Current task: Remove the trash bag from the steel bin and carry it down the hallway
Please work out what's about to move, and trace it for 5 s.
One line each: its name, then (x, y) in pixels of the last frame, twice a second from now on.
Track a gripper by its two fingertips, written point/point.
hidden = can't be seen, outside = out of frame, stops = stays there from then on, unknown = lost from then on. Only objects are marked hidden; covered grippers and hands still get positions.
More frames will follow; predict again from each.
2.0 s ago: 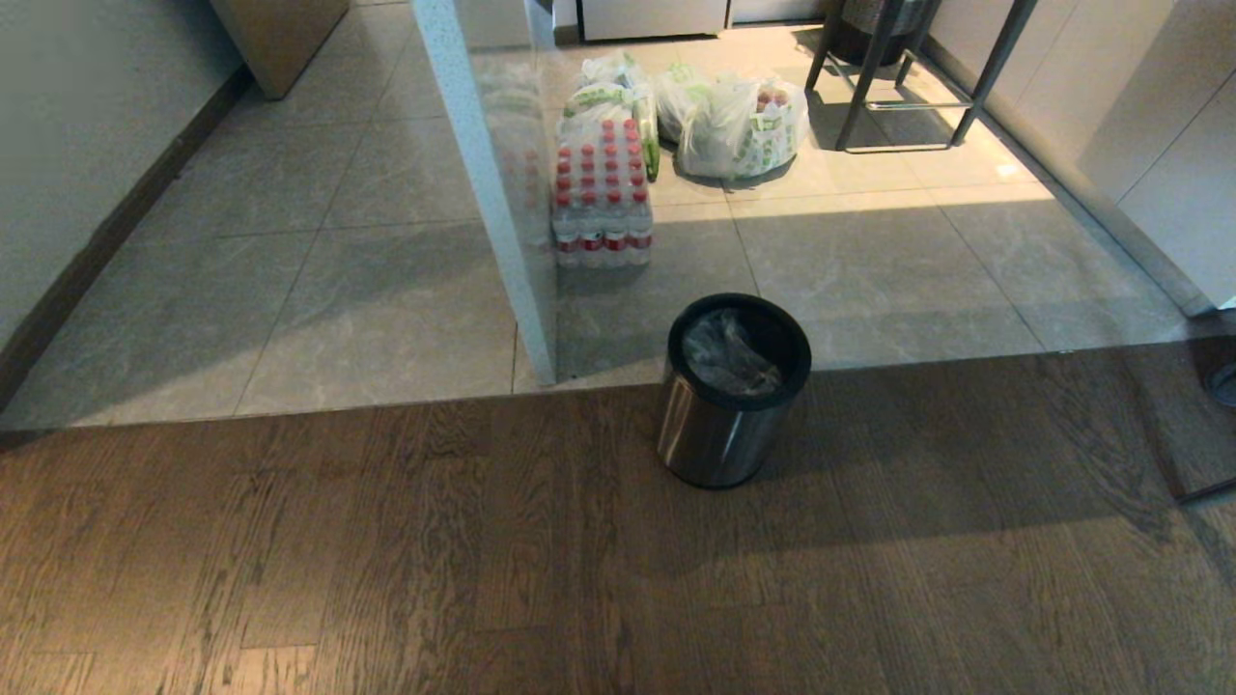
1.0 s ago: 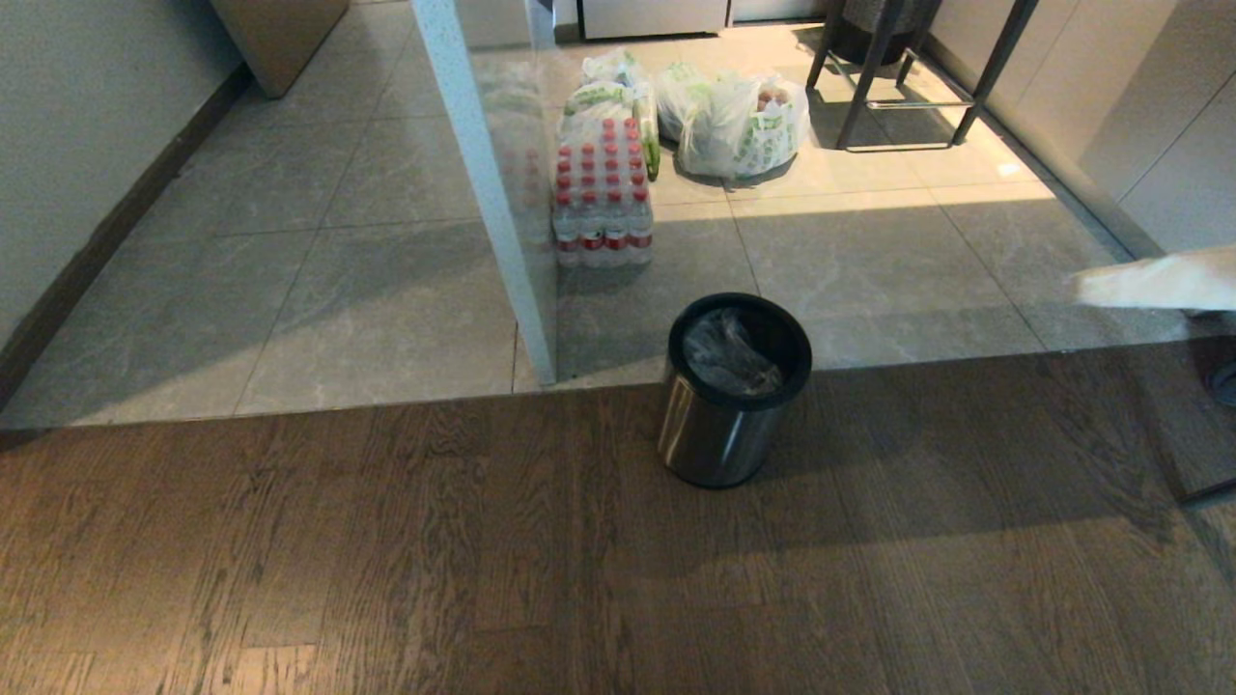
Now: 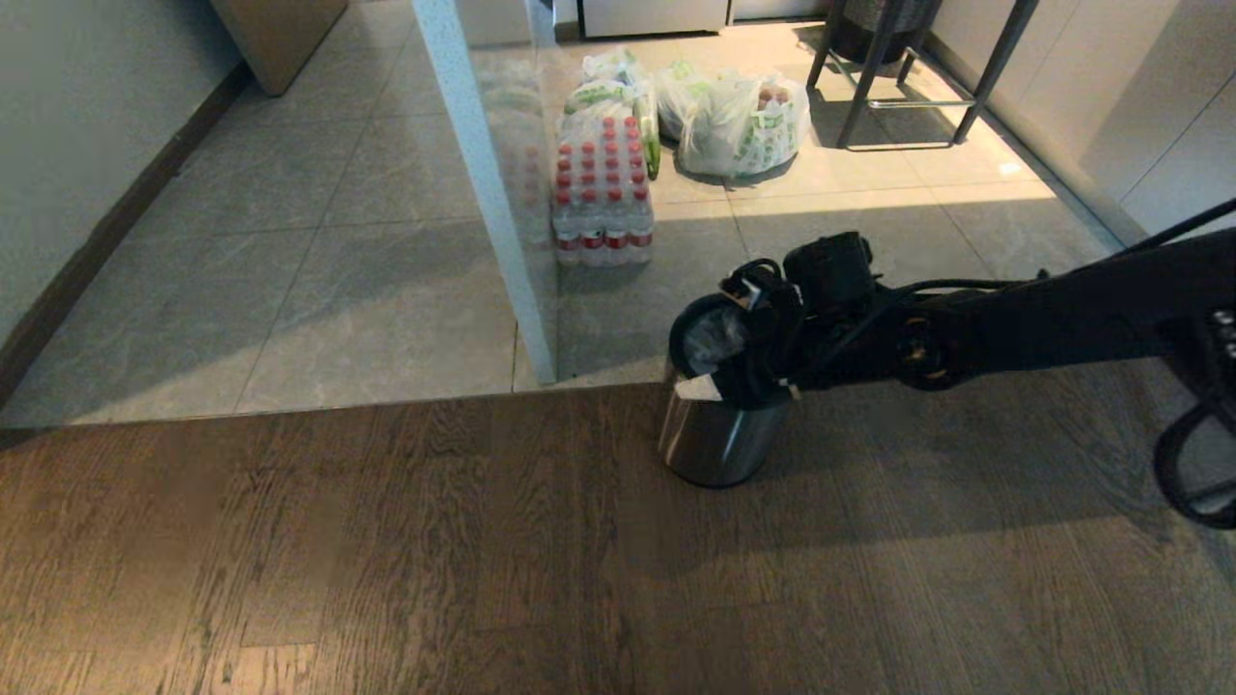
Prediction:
steel outer bin sleeve with black rim: (730, 390) (730, 390) (730, 390) (738, 397) (747, 407) (754, 398) (769, 378) (809, 345) (884, 315) (992, 292) (1058, 343)
steel inner bin with black base: (726, 400) (726, 400) (726, 400) (733, 407) (740, 419) (735, 427) stops
clear plastic trash bag: (730, 365) (730, 365) (730, 365) (736, 371) (744, 380) (742, 384) hidden hidden (722, 392) stops
robot's right gripper: (674, 390)/(722, 364) (655, 403)/(705, 377) (657, 417)/(708, 391) (673, 406)/(695, 395) (687, 395)/(699, 389) (703, 377)/(716, 371) (726, 340)/(739, 333) (765, 296)/(780, 288) (859, 227)/(876, 219) (994, 173)/(1013, 166) (1061, 242)/(1083, 239)

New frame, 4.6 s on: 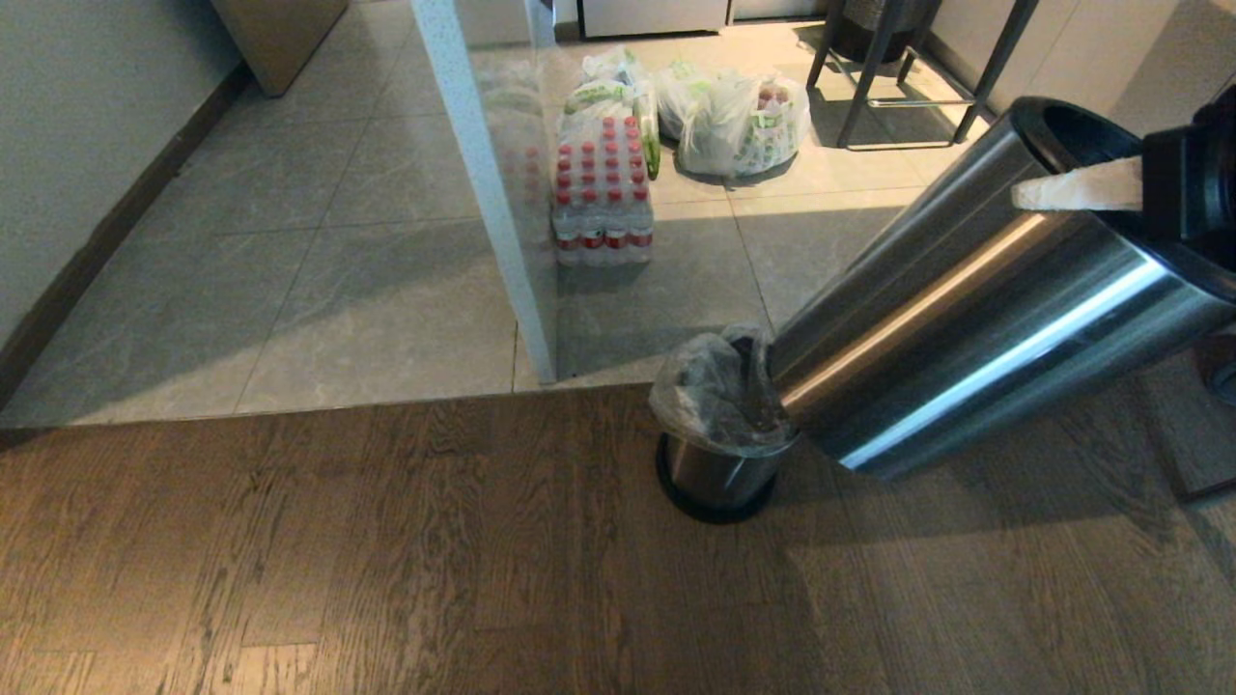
steel outer bin sleeve with black rim: (1016, 288) (1068, 356) (1025, 373) (1004, 387) (991, 394) stops
robot's right gripper: (1018, 186)/(1038, 181) (1059, 255)/(1079, 254) (1004, 301)/(1021, 301) (985, 323)/(1000, 323) (973, 337)/(1003, 335) (967, 323)/(1022, 321) (875, 323)/(877, 322) (784, 364)/(801, 357) (760, 416)/(794, 388) (744, 466)/(784, 427) (735, 459)/(773, 410)

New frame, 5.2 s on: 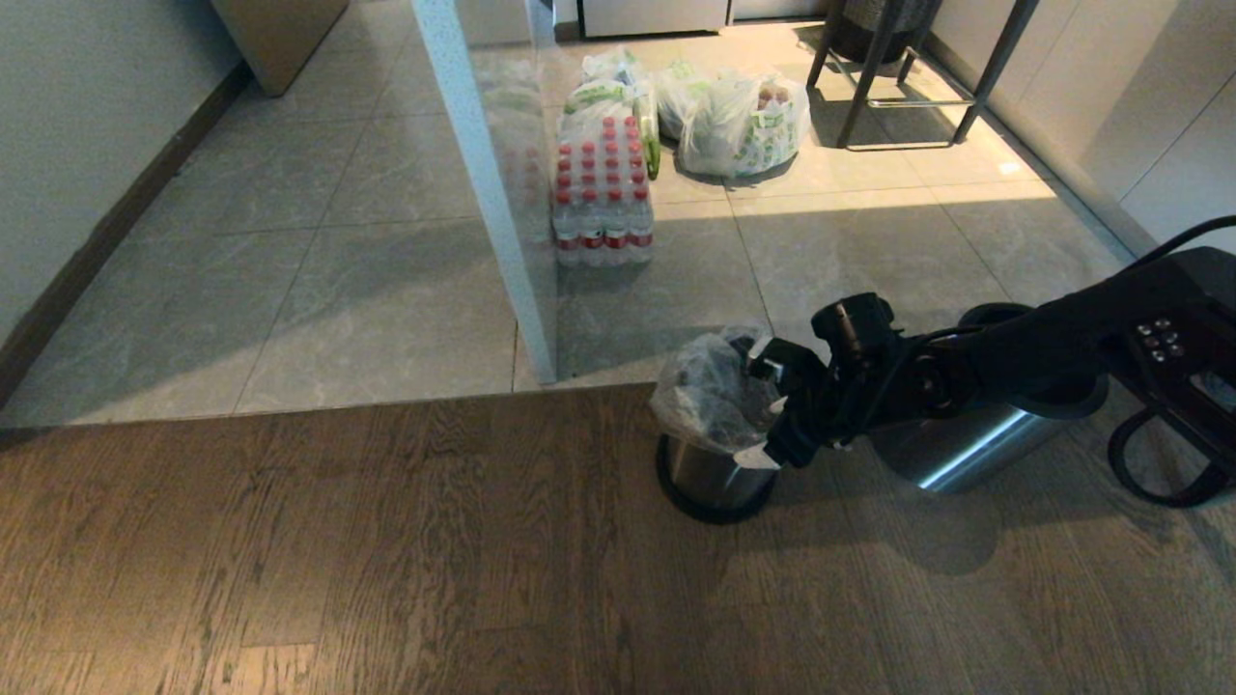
clear plastic trash bag: (722, 392) (722, 392) (722, 389) (723, 387) (724, 385) (723, 385) (721, 386) (720, 386) (715, 387) (727, 377) (746, 352)
robot's right gripper: (735, 460)/(770, 407) (746, 469)/(777, 411) (738, 447)/(771, 392) (748, 429)/(783, 377) (762, 432)/(798, 381) (750, 430)/(786, 380) (739, 427)/(775, 378) (734, 429)/(766, 391) (746, 413)/(746, 412) (750, 385)/(751, 384) (772, 347)/(773, 346)

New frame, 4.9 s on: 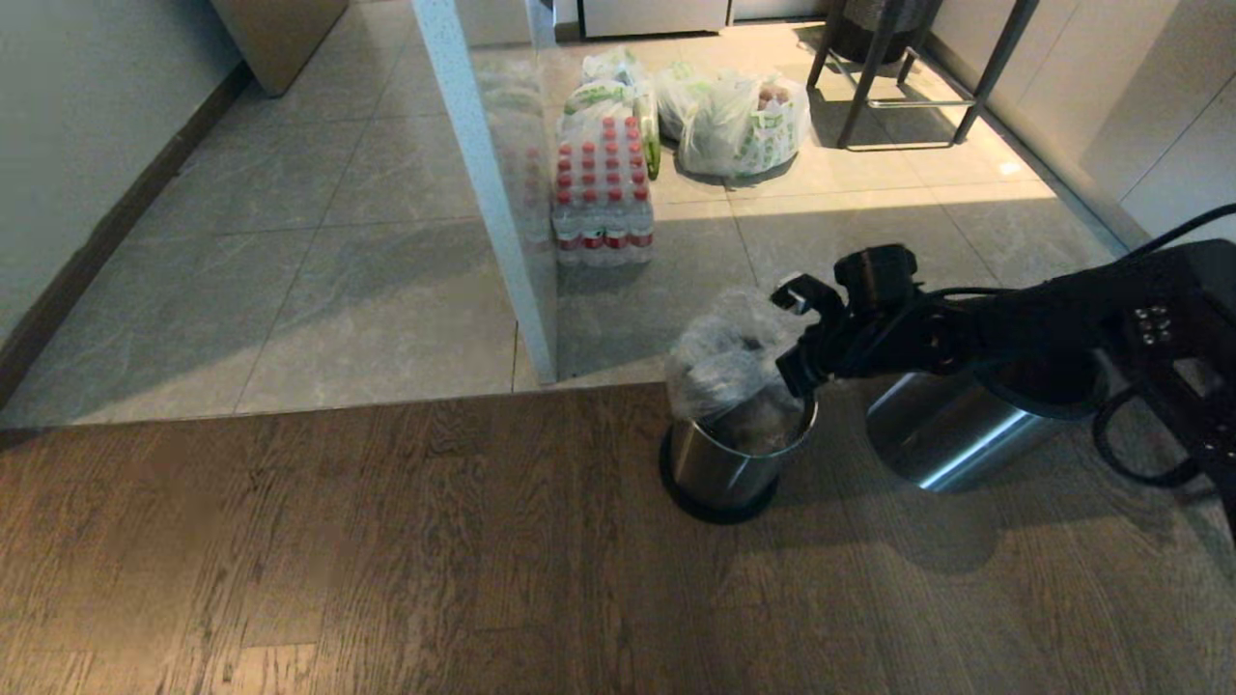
steel outer bin sleeve with black rim: (985, 396) (985, 396) (985, 396) (985, 396) (985, 396) (985, 396) (985, 396) (985, 396) (985, 396) (981, 402) (964, 431)
steel inner bin with black base: (736, 429) (736, 429) (736, 429) (736, 429) (736, 429) (736, 429) (736, 429) (736, 429) (736, 429) (735, 434) (730, 461)
clear plastic trash bag: (742, 367) (761, 309) (827, 224) (1000, 377) (1065, 605) (1075, 645) (1115, 621) (1125, 623) (1131, 629) (1136, 634) (1136, 638)
robot's right gripper: (766, 362)/(767, 361) (797, 298)/(798, 298) (892, 232)/(894, 231) (1149, 335)/(1150, 334) outside outside outside outside stops

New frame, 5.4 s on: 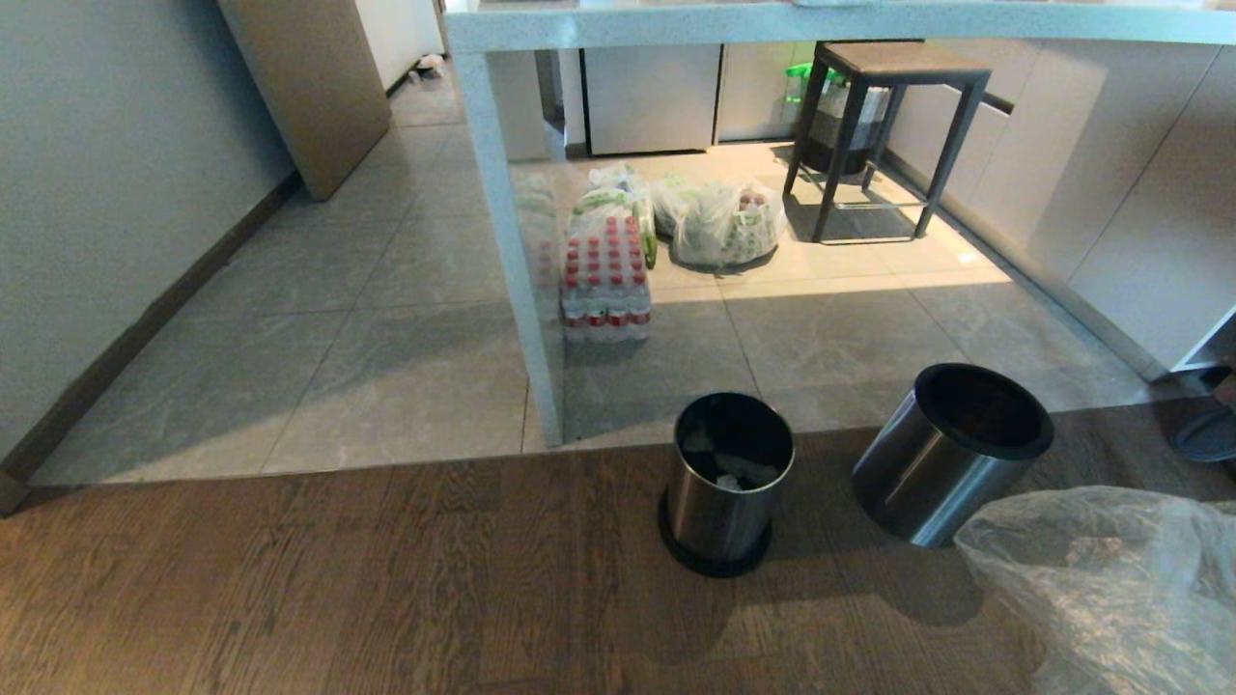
steel outer bin sleeve with black rim: (950, 454) (950, 462) (949, 471) (952, 479) (1002, 477) (1051, 476) (1100, 474) (1148, 473) (1178, 472) (1207, 470) (1229, 473)
steel inner bin with black base: (726, 483) (728, 491) (730, 500) (735, 508) (789, 508) (843, 507) (898, 505) (952, 504) (1000, 503) (1047, 502) (1086, 507)

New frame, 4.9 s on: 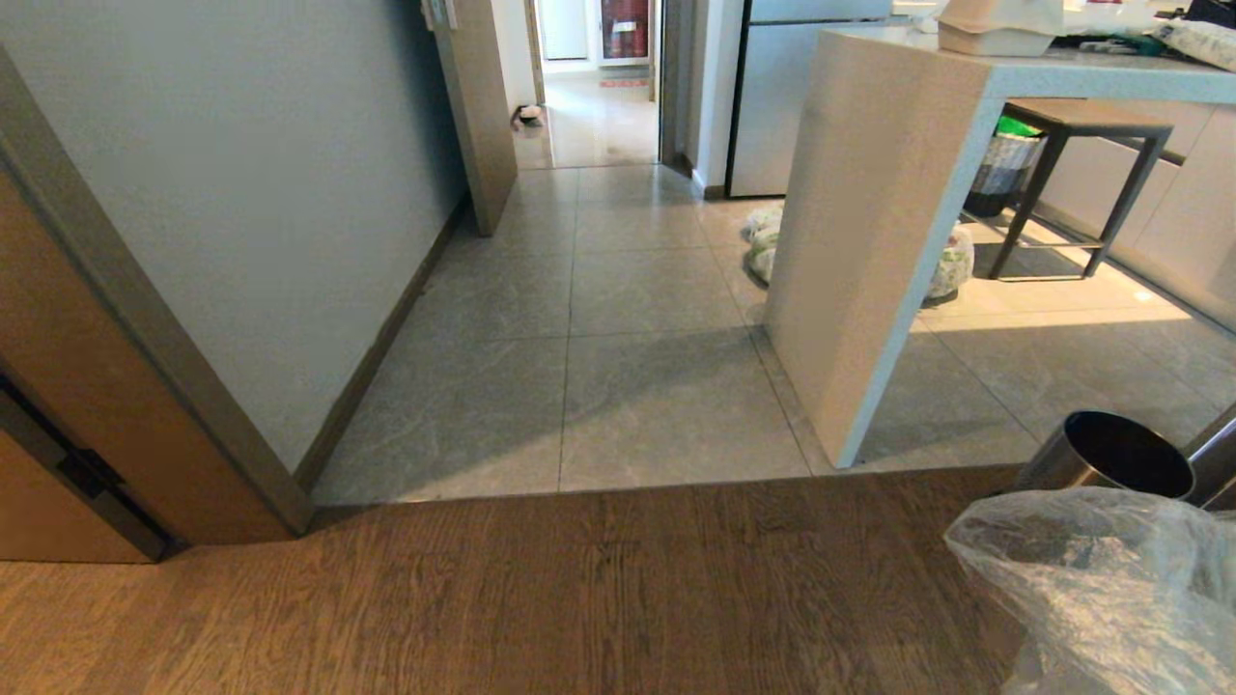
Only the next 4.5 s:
steel outer bin sleeve with black rim: (1228, 469) (1232, 483) (1234, 494) hidden hidden hidden hidden hidden hidden hidden
steel inner bin with black base: (1081, 502) (1100, 520) (1126, 543) (1197, 598) hidden hidden hidden hidden hidden hidden
clear plastic trash bag: (1124, 635) (1131, 641) (1137, 645) (1130, 633) (1127, 636) (1131, 640) (1143, 645) (1155, 651) (1164, 653) (1148, 647)

